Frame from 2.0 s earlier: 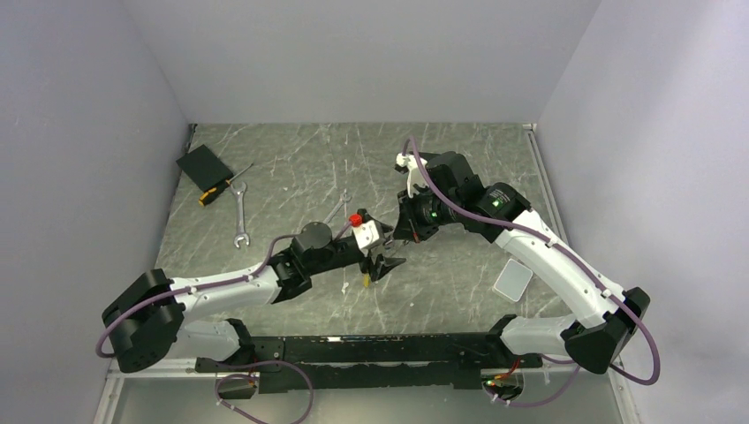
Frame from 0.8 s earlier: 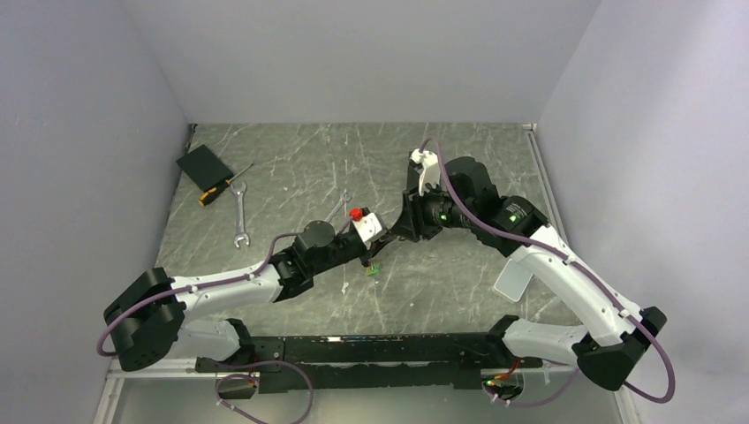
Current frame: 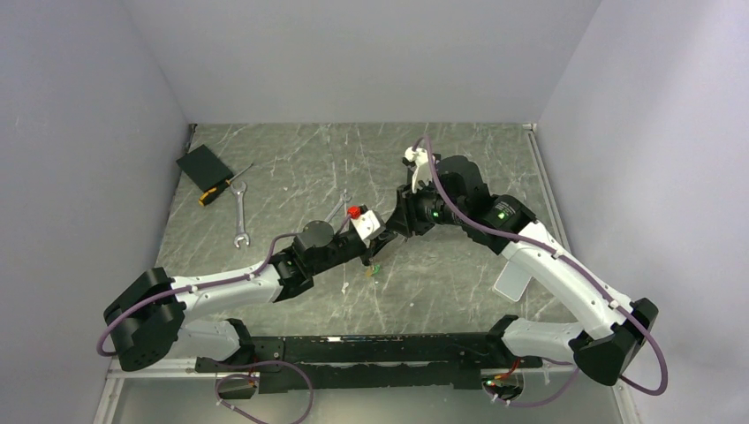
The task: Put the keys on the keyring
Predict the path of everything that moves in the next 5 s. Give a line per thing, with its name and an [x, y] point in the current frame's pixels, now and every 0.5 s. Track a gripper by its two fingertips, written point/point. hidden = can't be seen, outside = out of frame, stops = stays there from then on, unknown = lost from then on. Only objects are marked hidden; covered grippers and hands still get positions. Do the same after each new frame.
robot's left gripper: [397, 233]/[397, 233] [397, 233]/[397, 233] [396, 233]/[396, 233] [394, 231]/[394, 232] [393, 235]/[393, 237] [379, 221]/[388, 241] [370, 215]/[382, 239] [371, 223]/[383, 248] [377, 222]/[389, 247] [390, 223]/[397, 241] [392, 234]/[392, 234]
robot's right gripper: [387, 224]/[393, 220] [386, 223]/[391, 220] [384, 224]/[389, 221] [386, 220]/[386, 220] [391, 224]/[391, 224] [393, 235]/[393, 235] [396, 231]/[396, 231] [394, 227]/[394, 227] stops

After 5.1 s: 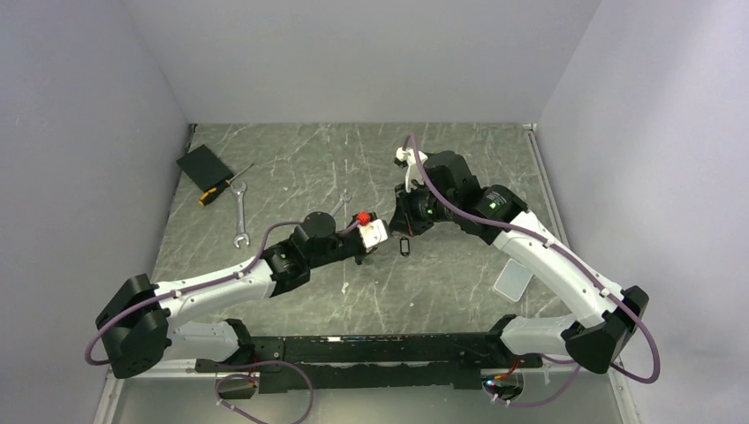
key with green tag: hidden [363, 252] [375, 251] [382, 248] [378, 256] [371, 253] hidden hidden hidden [386, 279] [393, 277]
key with yellow tag: hidden [362, 254] [370, 258] [369, 253] [363, 262] [358, 260] [355, 259] [351, 257] [357, 262] [372, 272] [374, 277]
robot's left gripper: [392, 234]/[392, 234] [391, 220]/[391, 220] [393, 215]/[393, 215] [392, 215]/[392, 215] [389, 213]/[394, 220] [385, 216]/[387, 219] [384, 225]/[385, 227] [378, 220]/[380, 230] [365, 209]/[375, 239] [365, 217]/[376, 249] [381, 218]/[392, 245]
robot's right gripper: [390, 226]/[392, 225] [388, 220]/[398, 213] [385, 213]/[392, 209] [387, 210]/[388, 209] [390, 209]/[390, 209] [390, 213]/[390, 213] [393, 225]/[393, 225] [392, 237]/[392, 237] [399, 234]/[399, 234] [394, 230]/[394, 229] [392, 222]/[392, 222]

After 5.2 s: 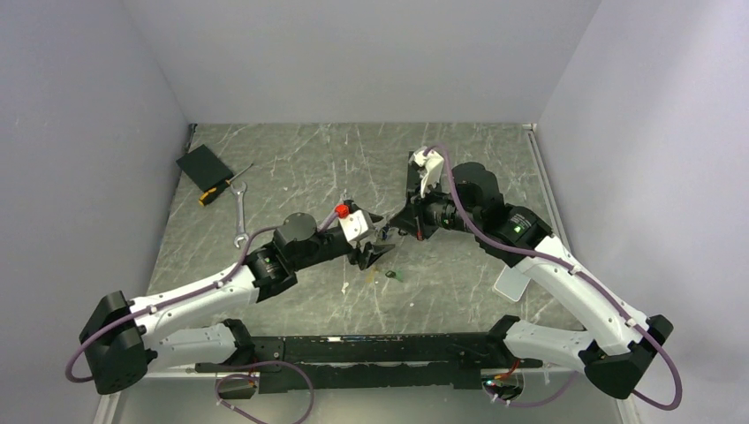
large metal keyring plate: [387, 246] [382, 242] [379, 243] [377, 248] [380, 256] [379, 256] [377, 247] [377, 244] [383, 233] [391, 219] [399, 209]
key with green tag: [396, 276] hidden hidden hidden hidden hidden [377, 262] hidden hidden hidden hidden
key with yellow tag: [372, 278] [377, 266] [373, 266] [358, 262] hidden [367, 274] [365, 265] hidden hidden hidden hidden
robot's left gripper: [384, 219]/[394, 245] [394, 220]/[397, 227] [389, 225]/[392, 233] [384, 234]/[385, 241] [378, 236]/[380, 253] [388, 242]/[388, 242] [379, 240]/[379, 240] [379, 240]/[379, 240] [379, 237]/[379, 237] [378, 227]/[378, 227] [387, 207]/[387, 207]
robot's right gripper: [392, 220]/[392, 220] [392, 220]/[392, 220] [391, 225]/[391, 225] [393, 238]/[393, 238] [400, 243]/[400, 243] [398, 240]/[398, 240] [392, 241]/[392, 240] [393, 238]/[393, 238] [391, 236]/[394, 233] [390, 237]/[400, 224] [390, 251]/[399, 236]

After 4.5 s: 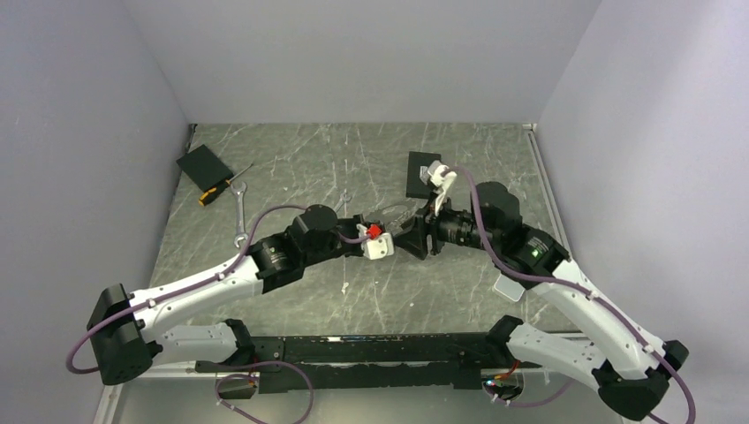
large metal keyring plate: [392, 218] [399, 208] [407, 199] [411, 193] [410, 191] [411, 192] [405, 219] [398, 253] [394, 287] [388, 285] [384, 279]
key with green tag: hidden hidden [374, 196] hidden [377, 195] [379, 194] [395, 238] [412, 296] [399, 335] [407, 325] hidden
key with yellow tag: hidden hidden hidden hidden hidden hidden hidden [388, 278] [399, 326] hidden hidden
robot's left gripper: [379, 224]/[379, 224] [388, 205]/[388, 205] [395, 203]/[395, 203] [395, 204]/[395, 204] [395, 204]/[395, 204] [394, 200]/[394, 200] [394, 206]/[396, 216] [384, 234]/[385, 250] [382, 252]/[382, 263] [385, 260]/[385, 268] [386, 259]/[385, 266]
robot's right gripper: [391, 238]/[401, 225] [390, 249]/[399, 233] [392, 227]/[402, 210] [389, 223]/[401, 206] [395, 213]/[395, 213] [398, 215]/[399, 215] [405, 219]/[406, 218] [401, 232]/[401, 232] [397, 260]/[397, 259] [396, 264]/[396, 263] [397, 252]/[397, 252]

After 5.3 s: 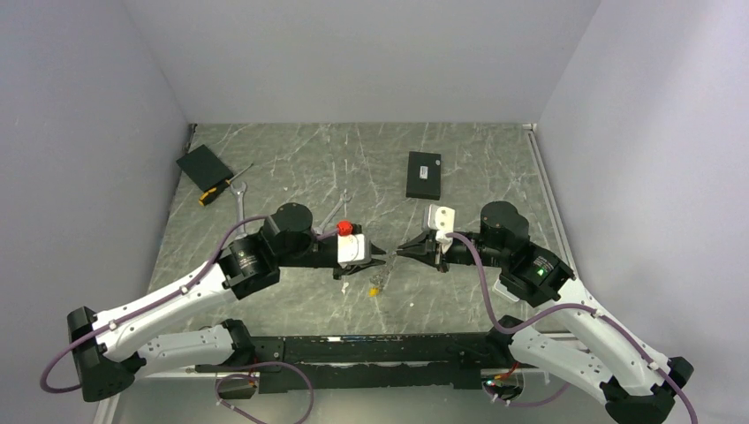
large metal keyring plate: [383, 272] [386, 276] [394, 277] [395, 276] [392, 273] [395, 263] [394, 268] [392, 268] [386, 259] stops
key with green tag: hidden [379, 295] [394, 305] [392, 306] [385, 300] [390, 292] [392, 295] [394, 308] [380, 290] [369, 293] [385, 302]
key with yellow tag: [374, 290] [385, 306] [399, 306] [398, 303] [390, 307] hidden hidden [404, 301] [388, 292] [382, 294] [397, 296]
robot's left gripper: [385, 254]/[385, 262] [387, 246]/[388, 253] [390, 252]/[390, 268] [393, 249]/[393, 261] [396, 253]/[396, 254] [396, 253]/[396, 253] [395, 252]/[395, 252] [387, 251]/[387, 251] [386, 250]/[386, 250] [388, 248]/[388, 248] [389, 238]/[389, 238]

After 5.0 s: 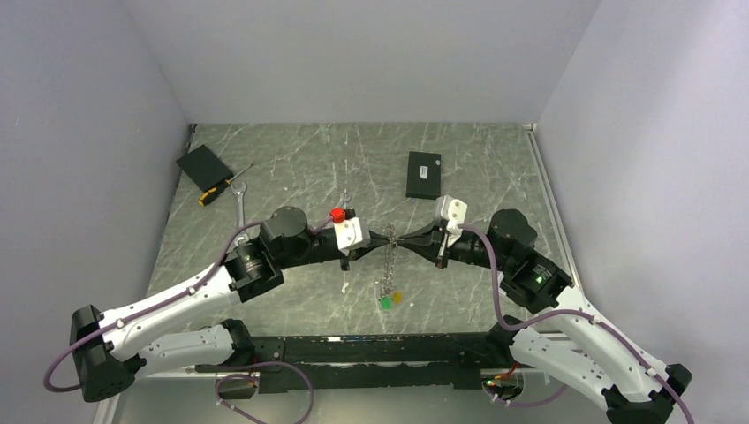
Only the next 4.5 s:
large metal keyring plate: [389, 260] [392, 247] [392, 235] [389, 232] [392, 242] [398, 254] [392, 260] [379, 240] [365, 242] [349, 266]
key with green tag: [385, 303] [386, 291] [389, 274] [384, 268] [383, 268] [401, 275] [403, 292] hidden hidden [323, 302]
key with yellow tag: [397, 298] [398, 286] [397, 271] [393, 264] [390, 268] [412, 274] [410, 285] [382, 273] hidden hidden
robot's left gripper: [389, 240]/[389, 240] [392, 224]/[392, 224] [387, 216]/[387, 216] [389, 218]/[389, 218] [395, 223]/[395, 223] [386, 210]/[395, 230] [374, 208]/[387, 229] [319, 186]/[351, 216] [281, 205]/[313, 229] [246, 205]/[284, 224]
robot's right gripper: [398, 240]/[398, 239] [400, 225]/[400, 225] [400, 224]/[400, 224] [399, 225]/[399, 224] [395, 236]/[395, 236] [403, 238]/[403, 238] [402, 233]/[403, 232] [390, 205]/[390, 205] [322, 213]/[322, 212] [362, 243]/[362, 242]

